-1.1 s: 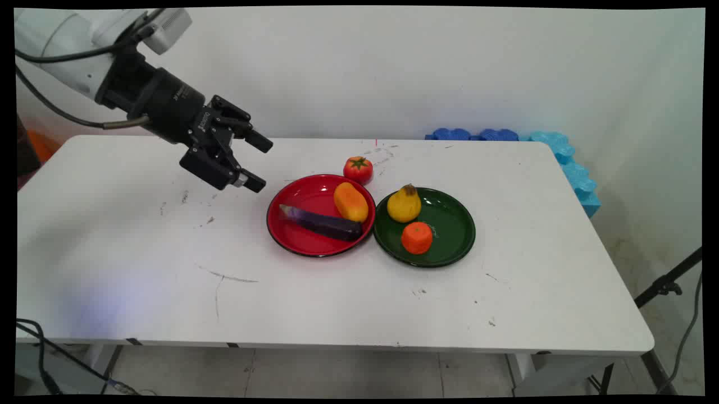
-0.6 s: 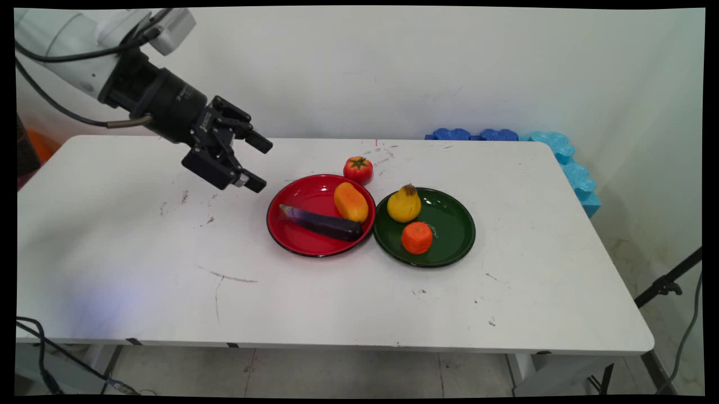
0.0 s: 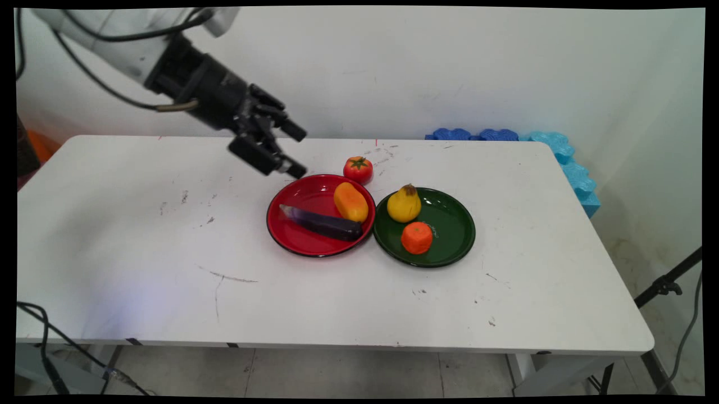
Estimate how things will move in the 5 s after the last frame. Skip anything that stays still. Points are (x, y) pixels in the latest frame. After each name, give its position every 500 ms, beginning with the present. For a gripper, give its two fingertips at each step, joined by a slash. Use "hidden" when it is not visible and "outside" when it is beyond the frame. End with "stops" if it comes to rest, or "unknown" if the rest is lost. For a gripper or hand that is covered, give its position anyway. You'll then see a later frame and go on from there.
orange tangerine: (417, 238) (417, 238) (417, 238) (417, 238) (417, 238) (417, 238) (417, 238) (418, 239) (411, 233) (385, 226) (348, 234)
black two-finger gripper: (302, 173)/(303, 136) (354, 162)/(347, 126) (383, 187)/(379, 149) (394, 217)/(396, 178) (401, 231)/(404, 193) (409, 244)/(412, 207) (416, 255)/(419, 221) (421, 250)/(421, 227) (415, 244)/(415, 219) (388, 237)/(390, 211) (351, 245)/(355, 219)

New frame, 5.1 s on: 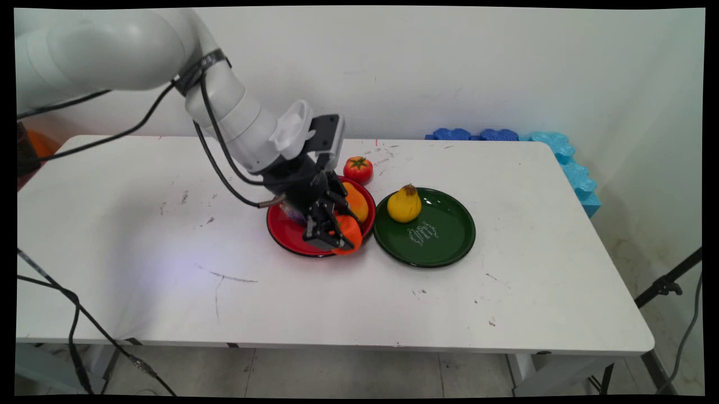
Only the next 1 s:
orange tangerine: (343, 235) (356, 251) (364, 260)
black two-finger gripper: (346, 246)/(351, 220) (359, 262)/(362, 236) (368, 272)/(370, 247)

